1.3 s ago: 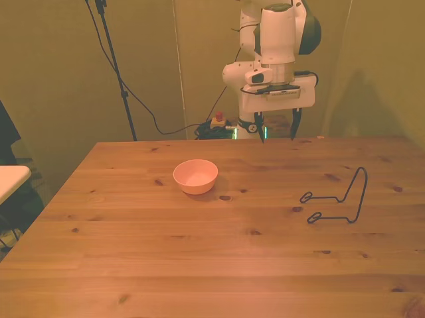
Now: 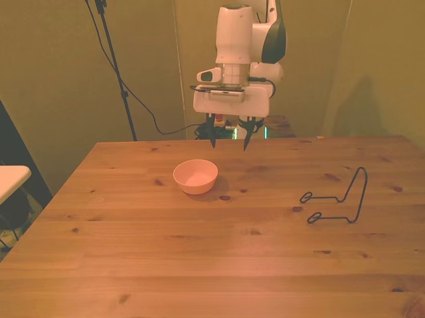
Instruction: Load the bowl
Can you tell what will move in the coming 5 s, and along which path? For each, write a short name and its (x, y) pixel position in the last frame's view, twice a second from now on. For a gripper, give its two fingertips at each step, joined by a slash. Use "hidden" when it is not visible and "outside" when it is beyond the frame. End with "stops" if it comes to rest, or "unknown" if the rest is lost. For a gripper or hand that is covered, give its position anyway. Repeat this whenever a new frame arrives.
pink bowl: (195, 177) (195, 177) (195, 177) (197, 177) (202, 177) (212, 179) (240, 177) (292, 166) (323, 165) (333, 176) (336, 183)
gripper: (216, 145)/(243, 148) (201, 160)/(227, 166) (206, 179)/(233, 185) (212, 182)/(232, 186) (216, 185)/(223, 186) (221, 185)/(221, 185) (257, 176)/(257, 176) (319, 156)/(319, 156) (344, 153)/(344, 153) (350, 163)/(350, 163) (353, 167)/(353, 167)

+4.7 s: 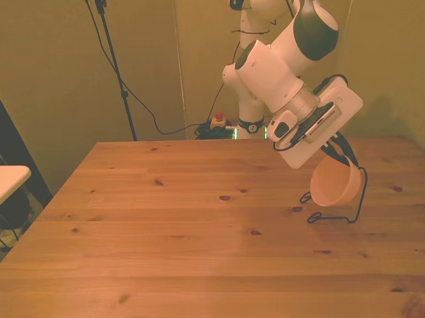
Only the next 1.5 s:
pink bowl: (335, 181) (336, 185) (337, 189) (337, 193)
gripper: (352, 165)/(352, 165) (353, 169)/(353, 169) (352, 175)/(352, 175) (351, 176)/(351, 176)

